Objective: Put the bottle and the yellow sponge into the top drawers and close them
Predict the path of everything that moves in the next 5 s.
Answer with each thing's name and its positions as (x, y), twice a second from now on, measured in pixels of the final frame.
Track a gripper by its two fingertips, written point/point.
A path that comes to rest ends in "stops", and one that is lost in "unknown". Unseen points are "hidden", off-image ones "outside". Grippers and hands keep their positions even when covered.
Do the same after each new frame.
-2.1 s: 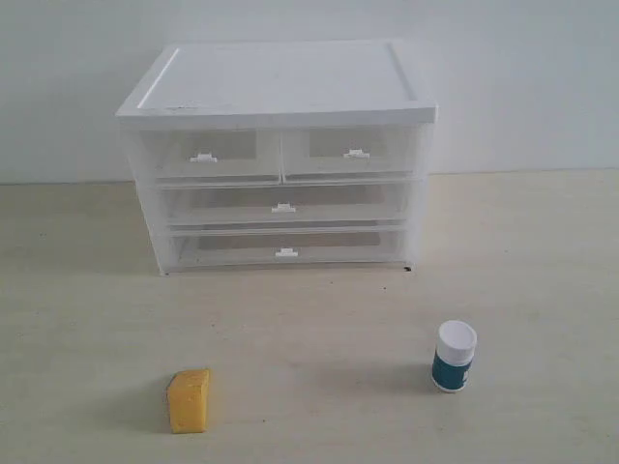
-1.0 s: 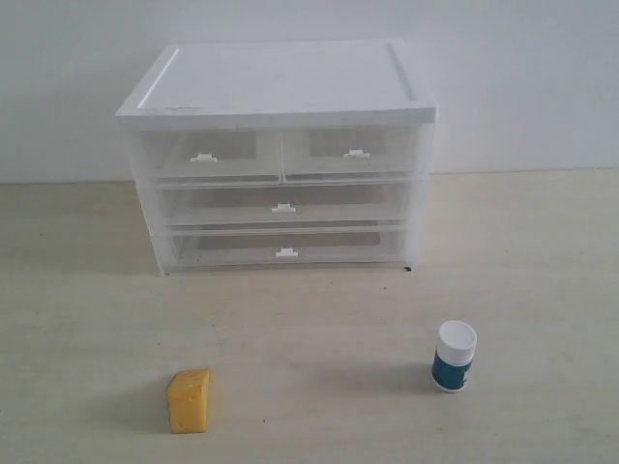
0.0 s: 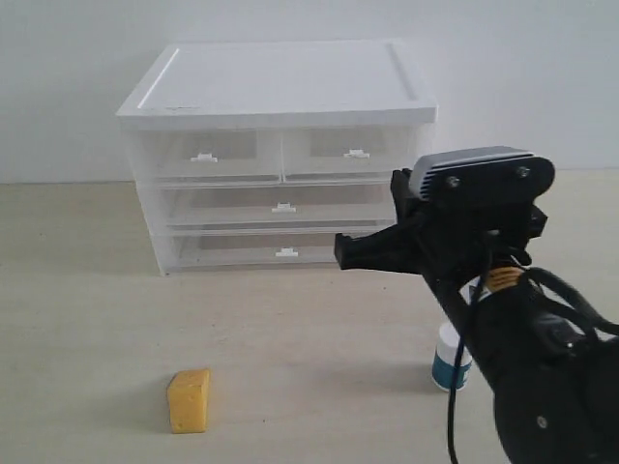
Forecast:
small clear plastic drawer: (350, 151) (350, 151) (350, 151) (350, 151) (350, 151) (354, 157) (364, 171) (375, 198) stops
robot's right gripper: (398, 179)/(398, 179) (344, 181)/(405, 177) (333, 183)/(392, 183) (341, 145)/(398, 145) (344, 151)/(388, 150) (345, 157)/(370, 155) (355, 192)/(382, 188) (364, 230)/(394, 226) (327, 264)/(400, 252) (299, 352)/(361, 317) (386, 356)/(386, 356)

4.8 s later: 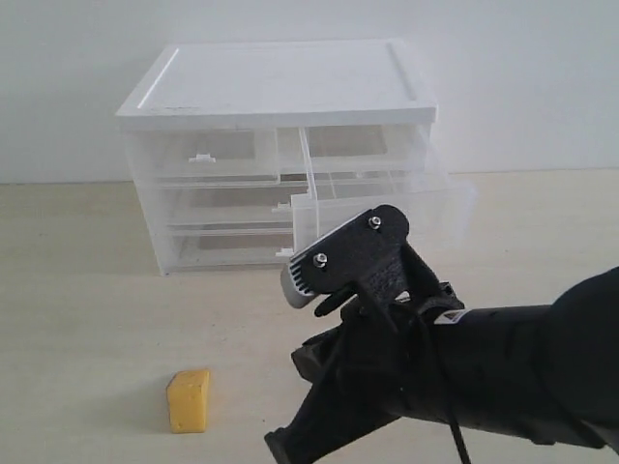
white bottle with teal label: hidden (454, 356) (454, 356) (454, 356) (454, 356) (454, 356) (443, 354) (425, 352) (405, 293) (386, 178) (370, 168)
robot's right gripper: (304, 359)/(308, 355) (429, 385)/(429, 384) (536, 300)/(536, 300) (487, 366)/(492, 364) (442, 375)/(515, 346) (417, 373)/(484, 345) (434, 356)/(468, 342) (426, 357)/(456, 349) (386, 297)/(415, 293) (379, 157)/(412, 160) (361, 121)/(388, 142)

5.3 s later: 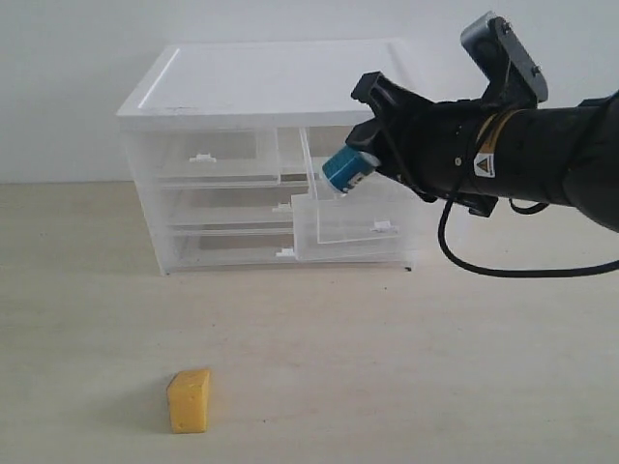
white bottle with teal label: (360, 161) (348, 190) (341, 199) (341, 199) (341, 199) (341, 199) (352, 196) (371, 201) (383, 209) (383, 209) (377, 189)
small clear plastic drawer: (375, 198) (375, 198) (375, 198) (375, 198) (375, 198) (375, 198) (375, 198) (375, 198) (375, 198) (375, 198) (368, 184)
robot's right gripper: (354, 138)/(380, 161) (349, 124)/(393, 159) (369, 119)/(370, 119) (498, 50)/(498, 50) (543, 137)/(543, 137) (342, 162)/(342, 162) (360, 160)/(361, 160) (403, 149)/(403, 149) (421, 148)/(421, 148) (391, 236)/(391, 236) (370, 203)/(370, 203)

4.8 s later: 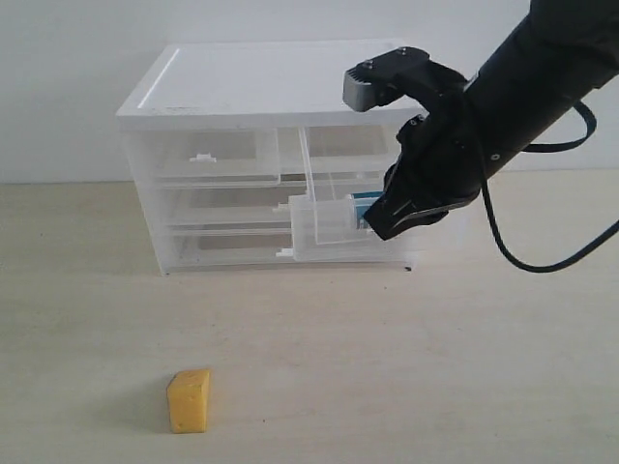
white bottle with teal label: (383, 209) (368, 160) (365, 153) (362, 146) stops
small clear plastic drawer: (375, 198) (357, 162) (354, 157) (351, 152) stops
robot's left gripper: outside outside outside outside outside outside outside outside outside (91, 156)/(95, 156) (146, 176)/(188, 186)
robot's right gripper: (377, 226)/(377, 226) (366, 158)/(366, 158) (364, 146)/(364, 146) (366, 187)/(366, 187) (554, 176)/(554, 176) outside outside outside outside outside outside

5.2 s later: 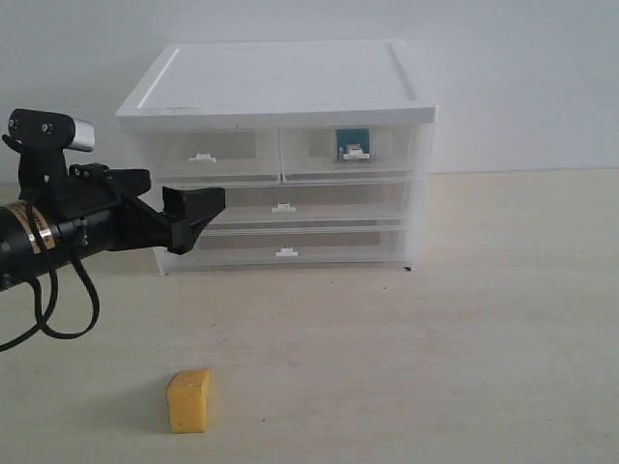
small clear plastic drawer: (208, 154) (208, 154) (208, 154) (208, 154) (208, 154) (208, 154) (208, 154) (208, 154) (206, 155) (195, 172) (186, 192)
robot's left gripper: (151, 180)/(221, 198) (167, 168)/(237, 191) (160, 148)/(235, 157) (153, 160)/(225, 169) (163, 145)/(221, 151) (190, 153)/(194, 153) (160, 160)/(230, 167) (170, 153)/(224, 157) (187, 156)/(214, 159) (173, 182)/(203, 185) (166, 224)/(197, 228)

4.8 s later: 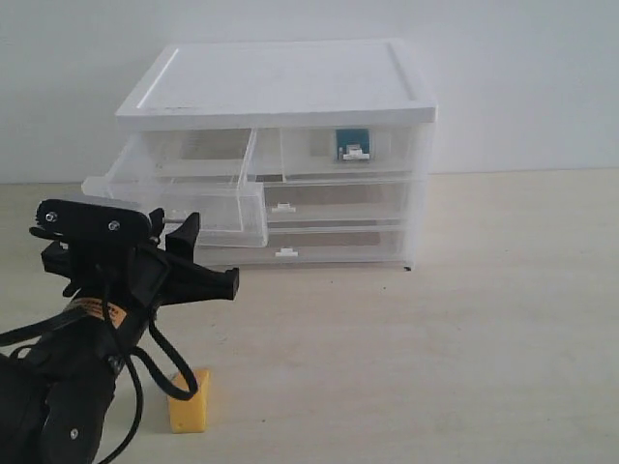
robot's left gripper: (163, 219)/(194, 223) (172, 220)/(204, 224) (182, 224)/(213, 229) (176, 256)/(245, 270) (185, 335)/(250, 365) (215, 381)/(267, 428) (170, 408)/(228, 449) (148, 370)/(218, 398) (159, 371)/(229, 393) (170, 384)/(224, 404) (190, 383)/(223, 399)

